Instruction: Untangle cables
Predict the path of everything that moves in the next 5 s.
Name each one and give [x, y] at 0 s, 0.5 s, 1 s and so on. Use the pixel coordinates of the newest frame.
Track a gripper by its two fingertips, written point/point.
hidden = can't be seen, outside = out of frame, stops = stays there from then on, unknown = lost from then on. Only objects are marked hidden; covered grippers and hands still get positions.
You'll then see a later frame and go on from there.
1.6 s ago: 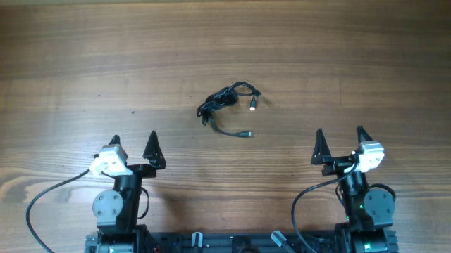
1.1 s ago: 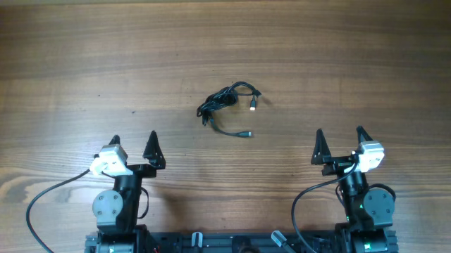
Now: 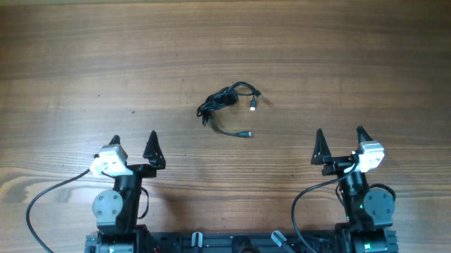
robot's left gripper: [119, 136]/[153, 132] [119, 136]/[153, 132] [119, 136]/[153, 132] [119, 136]/[153, 132] [119, 136]/[153, 132] [113, 131]/[149, 128] [123, 96]/[159, 92] [177, 87]/[210, 91] [181, 88]/[210, 91] [194, 92]/[218, 98] [202, 97]/[219, 103]
robot's right gripper: [319, 130]/[356, 127] [319, 130]/[356, 127] [319, 130]/[356, 127] [319, 130]/[356, 127] [319, 130]/[355, 127] [302, 138]/[334, 129] [291, 110]/[321, 101] [281, 83]/[308, 82] [281, 75]/[308, 76] [281, 77]/[307, 78] [283, 83]/[310, 86]

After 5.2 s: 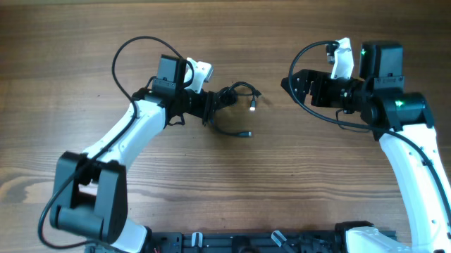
tangled black cables: [225, 104] [224, 92] [224, 81] [226, 78] [230, 71] [238, 60] [225, 60] [216, 65] [229, 94] [230, 105] [230, 106]
robot's left gripper: [204, 97]/[220, 103] [213, 102]/[216, 104] [201, 74]/[201, 74] [215, 79]/[215, 79] [217, 75]/[217, 75] [220, 66]/[220, 65] [189, 48]/[189, 48] [196, 62]/[196, 62] [219, 90]/[229, 93] [184, 93]/[205, 88] [205, 115]/[215, 110]
robot's right gripper: [283, 83]/[310, 86] [283, 83]/[310, 86] [255, 78]/[278, 77] [224, 80]/[237, 83] [220, 69]/[228, 74] [239, 62]/[240, 62] [281, 86]/[282, 86] [263, 76]/[276, 76] [252, 76]/[270, 77] [256, 80]/[275, 82] [258, 87]/[278, 90]

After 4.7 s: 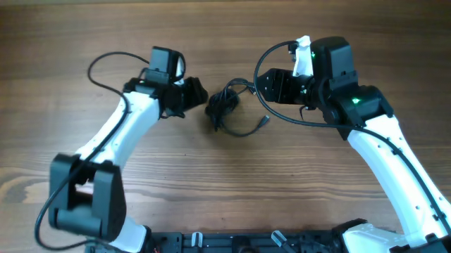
tangled black cables: [230, 105] [231, 106] [232, 107] [234, 106] [238, 102] [236, 101] [229, 92] [225, 94] [218, 96] [211, 98] [214, 103]
robot's left gripper: [191, 103]/[208, 95] [206, 116]/[213, 112] [210, 117]/[213, 116] [211, 96]/[212, 97] [220, 91]/[221, 92] [214, 79]/[215, 80] [209, 68]/[209, 68] [197, 65]/[197, 65] [201, 68]/[201, 68] [206, 72]/[206, 72] [194, 71]/[197, 69]
robot's right gripper: [256, 82]/[276, 84] [258, 88]/[278, 90] [258, 88]/[278, 90] [256, 74]/[279, 71] [248, 72]/[270, 57] [235, 90]/[245, 82] [235, 92]/[239, 91] [231, 88]/[244, 86] [228, 80]/[240, 68] [213, 85]/[219, 70] [224, 91]/[225, 90]

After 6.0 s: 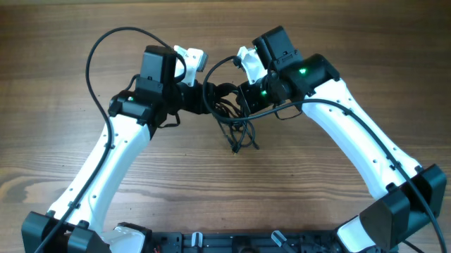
tangled black cables: [232, 116] [229, 110] [224, 100] [223, 86] [221, 82] [214, 79] [211, 71] [212, 77] [213, 83] [214, 89] [211, 83]
robot's left gripper: [200, 87]/[220, 93] [204, 99]/[214, 100] [204, 88]/[204, 88] [205, 75]/[205, 75] [205, 78]/[205, 78] [204, 86]/[204, 86] [205, 86]/[205, 86] [200, 90]/[200, 90] [201, 90]/[201, 90] [198, 89]/[199, 89] [180, 88]/[181, 88]
robot's right gripper: [239, 101]/[240, 100] [229, 102]/[230, 101] [236, 88]/[236, 87] [259, 81]/[269, 80] [247, 78]/[262, 77] [248, 81]/[266, 82] [223, 85]/[242, 83] [227, 73]/[247, 69] [221, 93]/[234, 78] [221, 101]/[221, 100] [245, 80]/[245, 80]

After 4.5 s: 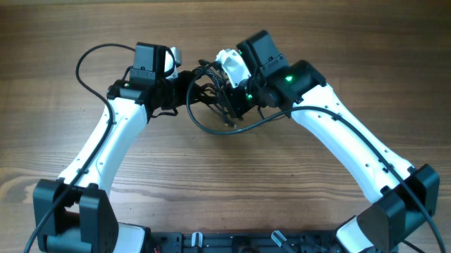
tangled black cables: [214, 89] [211, 83] [208, 81] [208, 78] [204, 77] [200, 76] [201, 76] [221, 90] [211, 102] [199, 109] [198, 104]
robot's left gripper: [198, 89]/[199, 89] [180, 88]/[181, 88] [183, 86]/[183, 86] [190, 88]/[190, 88] [196, 95]/[196, 95] [196, 93]/[196, 93] [193, 94]/[193, 93] [185, 99]/[185, 99] [180, 97]/[180, 97] [167, 113]/[167, 113] [170, 103]/[170, 103]
robot's right gripper: [221, 101]/[221, 100] [245, 80]/[245, 80] [219, 93]/[219, 93] [215, 85]/[238, 82] [204, 95]/[226, 90] [200, 96]/[217, 85] [208, 91]/[208, 91] [252, 78]/[253, 78] [286, 82]/[287, 82] [230, 97]/[248, 87] [205, 112]/[218, 109]

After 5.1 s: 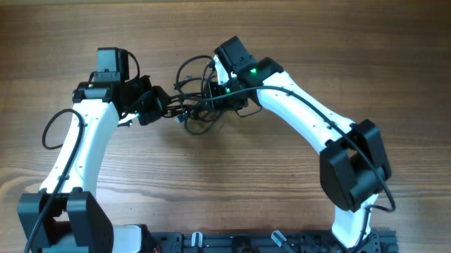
tangled black cables: [197, 103] [197, 92] [202, 88] [205, 95] [208, 109] [213, 118] [215, 121] [217, 123] [219, 122] stops
robot's left gripper: [171, 101]/[171, 101] [178, 91]/[178, 91] [171, 84]/[171, 83] [162, 101]/[162, 101] [176, 100]/[176, 100] [172, 117]/[198, 103] [183, 114]/[207, 106] [199, 84]/[224, 81] [215, 94]/[235, 93] [227, 88]/[232, 88] [212, 80]/[212, 80]
robot's right gripper: [203, 105]/[216, 104] [200, 100]/[212, 102] [218, 104]/[226, 106] [233, 88]/[245, 88] [206, 103]/[220, 102] [227, 107]/[246, 105] [236, 94]/[260, 90] [244, 90]/[268, 87] [244, 91]/[268, 88] [244, 90]/[268, 88] [236, 85]/[259, 82]

